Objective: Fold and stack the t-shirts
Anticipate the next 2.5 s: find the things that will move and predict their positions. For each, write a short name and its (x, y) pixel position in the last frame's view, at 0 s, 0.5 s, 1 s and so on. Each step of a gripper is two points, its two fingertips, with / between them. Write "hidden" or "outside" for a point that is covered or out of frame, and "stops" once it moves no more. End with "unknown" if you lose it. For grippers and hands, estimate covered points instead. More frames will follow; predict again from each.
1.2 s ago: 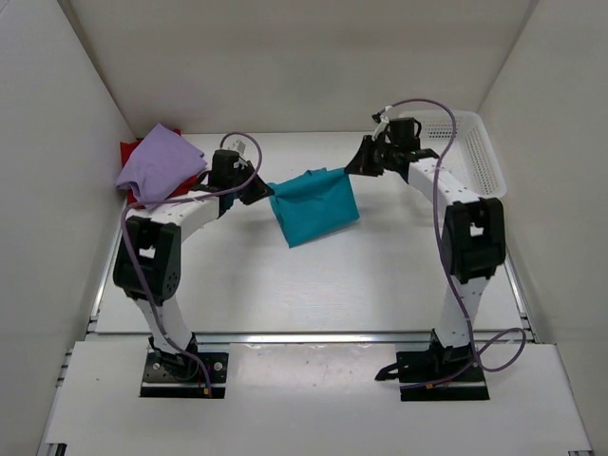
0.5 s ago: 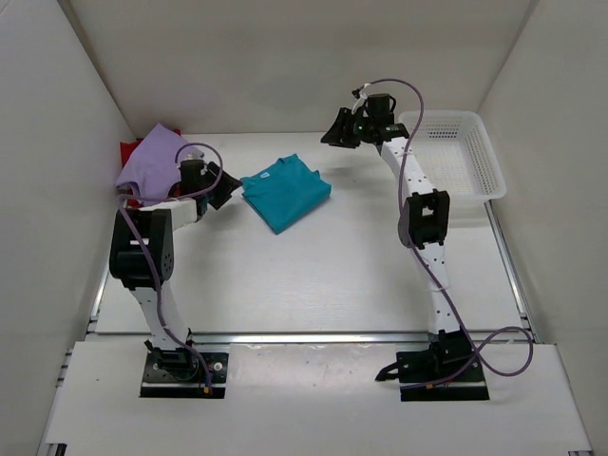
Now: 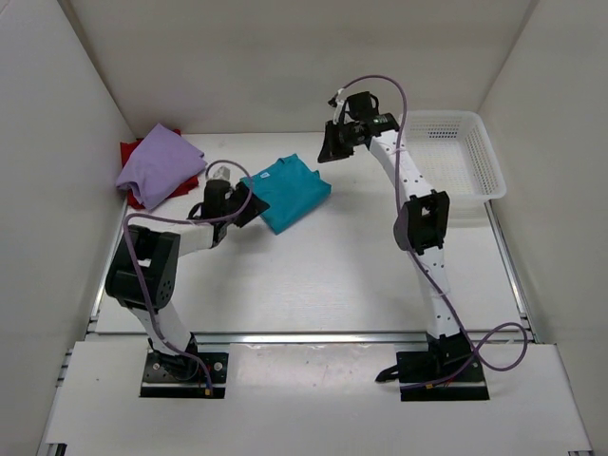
teal t-shirt: (286, 192) (286, 192) (292, 166) (244, 114) (176, 156) (168, 160)
robot's left gripper: (258, 212)/(267, 205) (262, 209)/(271, 199) (282, 181)/(282, 181) (224, 103)/(224, 103) (145, 190)/(153, 167) (219, 210)/(237, 196)
robot's right gripper: (319, 160)/(321, 160) (316, 141)/(328, 137) (349, 216)/(361, 213) (361, 246)/(373, 245) (346, 258)/(368, 253) (331, 287)/(353, 278)

